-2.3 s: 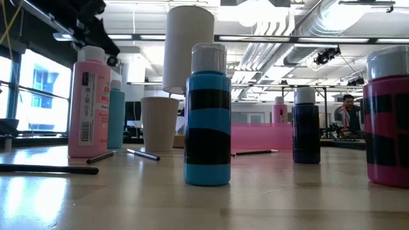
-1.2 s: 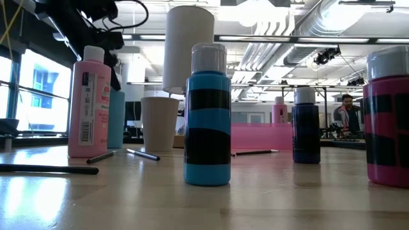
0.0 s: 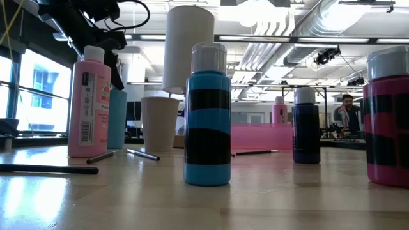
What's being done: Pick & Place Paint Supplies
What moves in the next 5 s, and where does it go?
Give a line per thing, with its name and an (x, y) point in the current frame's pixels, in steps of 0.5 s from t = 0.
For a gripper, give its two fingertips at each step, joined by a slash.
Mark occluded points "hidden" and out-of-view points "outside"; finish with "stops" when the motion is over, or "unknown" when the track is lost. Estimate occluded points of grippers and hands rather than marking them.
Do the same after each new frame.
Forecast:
teal paint bottle: (116, 116) (116, 116) (117, 116) (118, 116) (118, 116) (122, 100) (146, 61) (182, 41) (216, 44) (232, 69) (243, 91)
robot's left gripper: (119, 91)/(122, 89) (119, 91)/(122, 89) (122, 90)/(125, 88) (122, 90)/(125, 88) (123, 89)/(125, 88) (128, 79)/(130, 76) (142, 30)/(145, 26) (190, 25)/(193, 20) (211, 23)/(216, 18) (228, 39)/(235, 34) (233, 65)/(242, 61)

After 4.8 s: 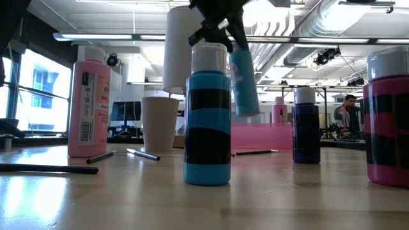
teal paint bottle: (243, 81) (241, 103) (238, 112) (240, 116) stops
robot's left gripper: (233, 57)/(241, 53) (234, 76)/(242, 73) (231, 81)/(239, 79) (235, 87)/(243, 85) (235, 88)/(244, 85) (236, 83)/(254, 77) (243, 45)/(259, 35) (226, 14)/(240, 9) outside outside outside

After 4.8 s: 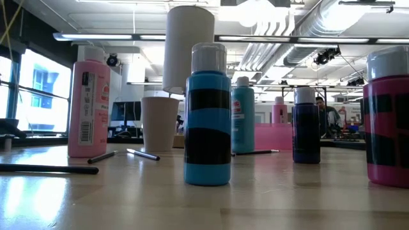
robot's left gripper: outside outside outside outside outside outside (101, 2)/outside stops
robot's right gripper: outside outside (263, 1)/(263, 1) (253, 26)/(254, 26) (261, 45)/(261, 45) (255, 60)/(255, 60) (255, 64)/(255, 64) (247, 59)/(249, 64) (237, 65)/(240, 73) (240, 77)/(244, 83) (238, 80)/(242, 87)

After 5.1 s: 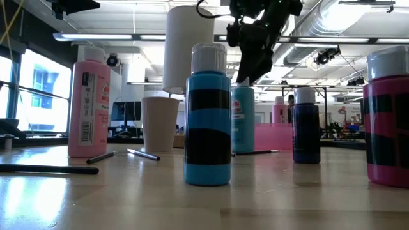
teal paint bottle: (243, 116) (243, 116) (243, 109) (247, 96) (264, 81) (272, 91) (280, 100) (283, 110) (284, 118) (285, 120) (291, 121)
robot's right gripper: (239, 80)/(242, 87) (240, 82)/(242, 86) (241, 82)/(242, 85) (246, 62)/(248, 66) (269, 51)/(273, 54) (280, 58)/(283, 61) (278, 74)/(281, 76) (278, 81)/(281, 83) (279, 95)/(282, 96) (284, 100)/(288, 101) (288, 93)/(292, 94)

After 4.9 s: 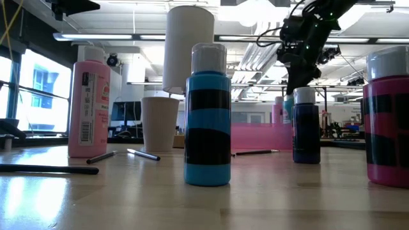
robot's right gripper: (288, 94)/(291, 95) (288, 93)/(294, 95) (302, 77)/(310, 83) (292, 25)/(297, 44) (290, 2)/(293, 25) outside/(281, 9) outside/(272, 7) outside/(265, 8) outside/(250, 14) outside/(245, 3) outside

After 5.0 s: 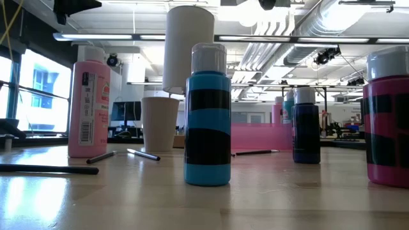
robot's right gripper: outside outside (235, 7)/(234, 19) (244, 49)/(243, 55) (267, 79)/(265, 82) (264, 92)/(272, 97) (260, 92)/(270, 96) (263, 115)/(273, 118) (270, 131)/(281, 133) (252, 135)/(263, 139) (241, 141)/(242, 141)

